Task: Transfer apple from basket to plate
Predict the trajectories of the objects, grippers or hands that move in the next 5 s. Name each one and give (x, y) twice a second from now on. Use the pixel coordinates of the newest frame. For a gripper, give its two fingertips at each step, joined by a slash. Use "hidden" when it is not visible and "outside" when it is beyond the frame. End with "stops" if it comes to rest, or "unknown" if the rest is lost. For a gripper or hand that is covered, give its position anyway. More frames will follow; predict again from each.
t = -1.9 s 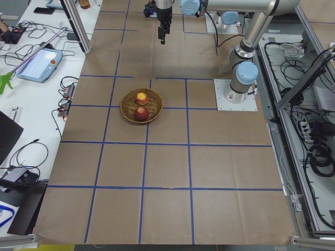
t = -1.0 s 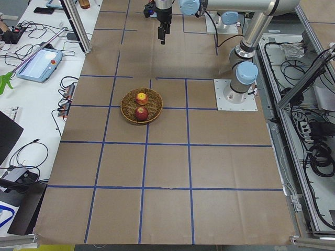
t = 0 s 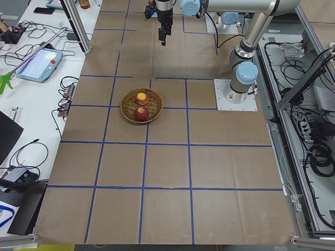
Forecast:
yellow-red apple: (142, 98) (142, 98) (142, 98) (142, 98) (142, 99) (142, 99) (141, 97) (139, 83) (137, 70) (140, 55) (145, 49)
robot's left gripper: (164, 46)/(169, 36) (164, 59)/(168, 49) (157, 81)/(163, 70) (147, 96)/(153, 86) (141, 102)/(149, 92) (139, 104)/(147, 95) (140, 104)/(146, 97) (139, 98)/(143, 93) (136, 75)/(140, 70) (142, 53)/(145, 48) (146, 49)/(148, 44)

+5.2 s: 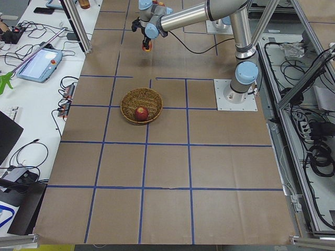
robot's left gripper: (148, 49)/(149, 45) (151, 50)/(153, 46) (152, 52)/(154, 48) (150, 51)/(153, 43) (148, 44)/(151, 36) (151, 43)/(155, 34) (158, 42)/(161, 32) stops
robot's right gripper: outside outside outside outside outside outside (158, 0)/outside (152, 24)/(153, 16) (149, 41)/(151, 34) (149, 51)/(151, 43) (150, 52)/(151, 46)

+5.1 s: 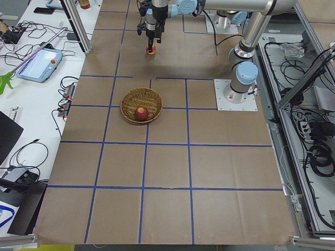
robot's right gripper: (151, 52)/(151, 46) (150, 47)/(150, 43) (147, 26)/(148, 22) (147, 1)/outside outside outside (153, 1)/outside outside outside outside outside

